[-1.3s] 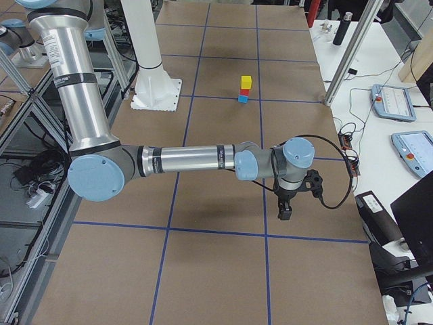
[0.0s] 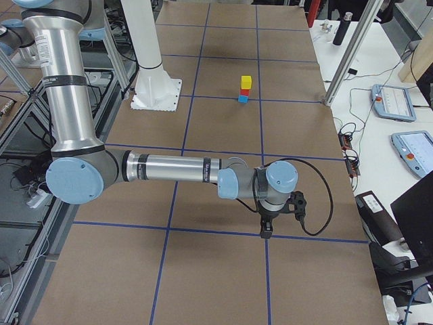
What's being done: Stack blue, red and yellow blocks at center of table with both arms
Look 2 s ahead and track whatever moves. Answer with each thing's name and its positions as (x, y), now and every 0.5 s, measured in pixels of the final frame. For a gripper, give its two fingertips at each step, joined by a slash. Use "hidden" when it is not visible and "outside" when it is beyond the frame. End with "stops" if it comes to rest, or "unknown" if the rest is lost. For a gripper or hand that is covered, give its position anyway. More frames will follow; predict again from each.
robot's right gripper: (261, 211)/(261, 235) (258, 215)/(257, 239) (263, 204)/(264, 228) (262, 194)/(264, 218) (262, 191)/(263, 215)

